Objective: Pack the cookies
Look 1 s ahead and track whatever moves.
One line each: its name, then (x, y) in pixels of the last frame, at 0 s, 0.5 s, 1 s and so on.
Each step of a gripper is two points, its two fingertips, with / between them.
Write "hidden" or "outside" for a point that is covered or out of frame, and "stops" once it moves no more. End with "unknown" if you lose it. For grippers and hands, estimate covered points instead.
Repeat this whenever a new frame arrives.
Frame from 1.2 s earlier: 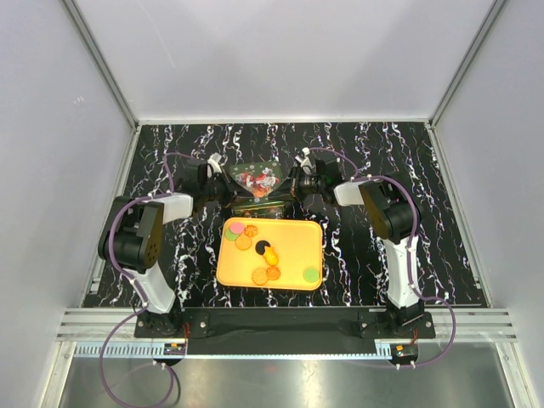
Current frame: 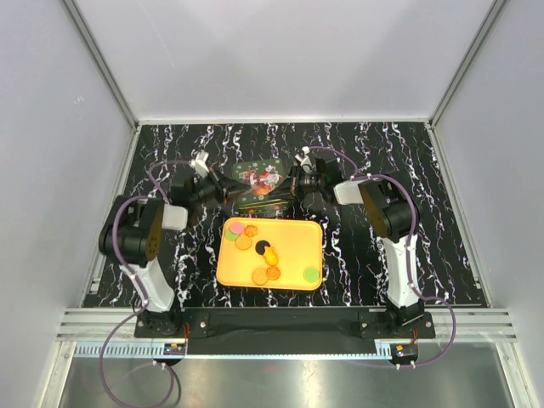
robot's left gripper: (250, 185)/(250, 185) (218, 174)/(237, 163) (192, 184)/(217, 178)
robot's right gripper: (270, 195)/(270, 195) (271, 169)/(284, 178) (307, 159)/(330, 165)

